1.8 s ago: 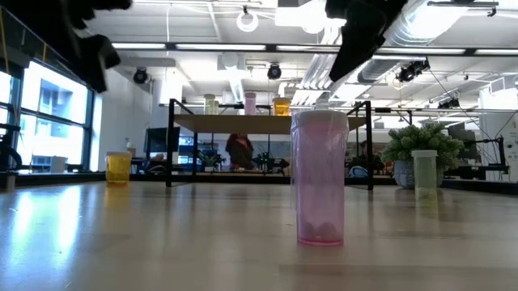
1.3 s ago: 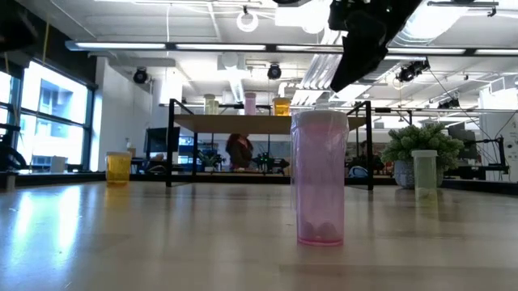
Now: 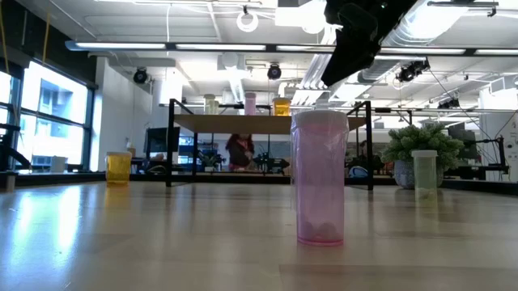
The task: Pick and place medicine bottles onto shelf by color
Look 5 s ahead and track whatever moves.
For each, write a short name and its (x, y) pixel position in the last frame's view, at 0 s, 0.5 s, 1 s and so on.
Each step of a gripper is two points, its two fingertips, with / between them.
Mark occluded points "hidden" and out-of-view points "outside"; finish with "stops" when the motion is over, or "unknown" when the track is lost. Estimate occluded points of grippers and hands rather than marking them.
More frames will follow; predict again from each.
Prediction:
clear pill bottle: hidden hidden hidden hidden hidden (93, 107) (192, 95) (220, 101) (230, 93) (240, 86) (242, 84)
robot's left gripper: outside outside outside outside outside (111, 125)/(102, 121) (204, 111)/(202, 107) (224, 117)/(226, 114) (235, 107)/(236, 103) (248, 92)/(250, 87) (249, 91)/(251, 86)
robot's right gripper: (323, 81)/(326, 85) (320, 79)/(323, 83) (320, 78)/(323, 83) (320, 78)/(323, 83) (307, 57)/(308, 66) (309, 57)/(310, 66) (304, 49)/(304, 61) (268, 56)/(270, 67) (235, 58)/(234, 70) stops

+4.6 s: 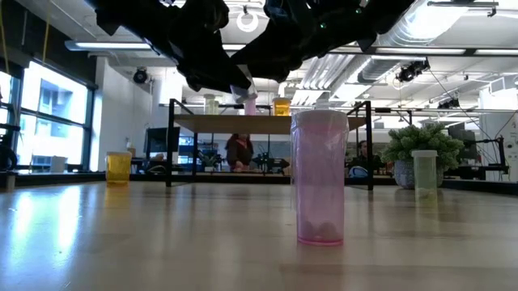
clear pill bottle: (242, 84) (242, 84) (242, 84) (247, 81) (260, 72) (273, 64) (303, 38) (329, 75) (329, 88) (328, 100) (328, 104)
robot's left gripper: (248, 92)/(250, 87) (249, 91)/(251, 86) (249, 90)/(252, 85) (249, 90)/(252, 85) (249, 90)/(253, 82) (246, 73)/(251, 63) stops
robot's right gripper: (234, 60)/(233, 71) (234, 61)/(233, 69) (234, 63)/(234, 69) (235, 62)/(234, 68) (238, 68)/(239, 73) (266, 49)/(266, 54) (297, 24)/(298, 29) (319, 66)/(321, 69) (323, 77)/(326, 80) (320, 93)/(324, 96) (322, 96)/(327, 99)

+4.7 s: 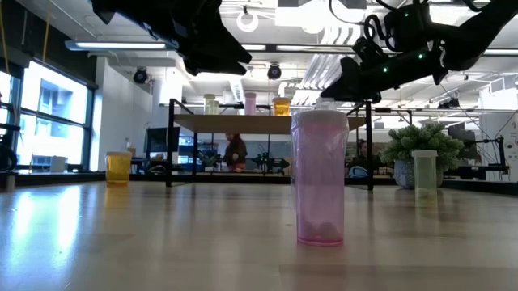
robot's left gripper: (246, 73)/(251, 62) (246, 73)/(251, 61) (246, 73)/(251, 62) (243, 78)/(247, 68) (238, 85)/(240, 76) (242, 64)/(230, 43) (245, 53)/(213, 12) (288, 78)/(261, 37) (330, 125)/(313, 97) (335, 124)/(324, 96) (356, 157)/(348, 134)
robot's right gripper: (321, 96)/(326, 98) (322, 97)/(326, 99) (322, 98)/(330, 101) (326, 87)/(333, 91) (338, 68)/(342, 74) (345, 45)/(343, 57) (347, 42)/(345, 55) (347, 42)/(345, 55) (348, 46)/(346, 58) stops

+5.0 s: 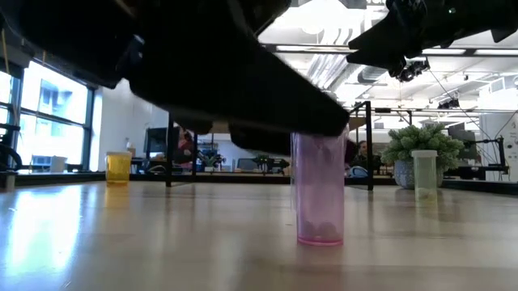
pink pill bottle: (320, 178) (320, 178) (323, 163) (319, 117) (299, 67) (273, 70) (255, 93) (249, 100) stops
robot's left gripper: (356, 157)/(348, 134) (352, 155)/(348, 140) (351, 152)/(348, 143) (356, 88)/(356, 70) (309, 48)/(313, 38) (276, 67)/(284, 63) (257, 88)/(265, 86) (250, 96)/(258, 95) stops

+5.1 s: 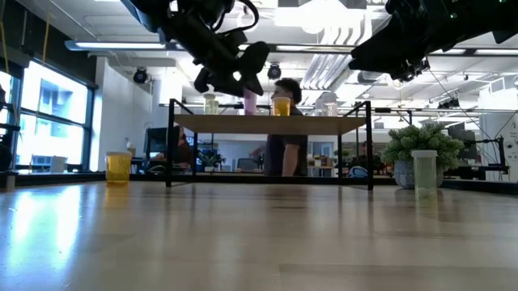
robot's left gripper: (250, 96)/(261, 94) (250, 95)/(263, 91) (252, 95)/(265, 90) (253, 93)/(266, 88) (254, 86)/(267, 82) (256, 69)/(267, 67) (254, 44)/(261, 34) (256, 59)/(262, 45) (260, 58)/(264, 39) stops
robot's right gripper: (351, 56)/(348, 67) (351, 56)/(348, 67) (351, 56)/(348, 67) (351, 56)/(348, 67) (351, 56)/(349, 67) (351, 56)/(348, 66) (359, 59)/(354, 74) (424, 49)/(419, 79) outside/(512, 106) outside outside

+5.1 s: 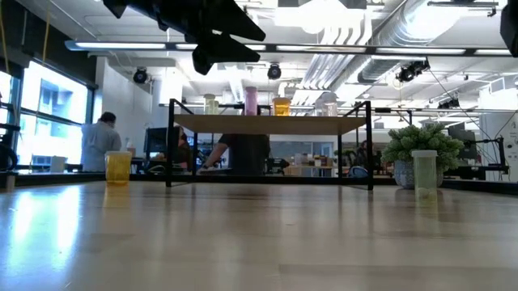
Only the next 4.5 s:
orange pill bottle: hidden hidden hidden hidden (516, 124) (392, 72) (321, 56) (303, 57) (297, 88) (289, 103)
robot's left gripper: (260, 57)/(265, 39) (260, 58)/(265, 39) (260, 58)/(265, 39) (257, 65)/(262, 47) (244, 89)/(247, 71) (223, 120)/(224, 106) (225, 125)/(228, 116) (223, 130)/(225, 124) (221, 133)/(223, 127) (219, 135)/(221, 129)
robot's right gripper: outside outside outside outside outside (382, 63)/(389, 79) (312, 45)/(323, 57) (297, 53)/(308, 60) (290, 87)/(300, 91) (282, 102)/(292, 106)

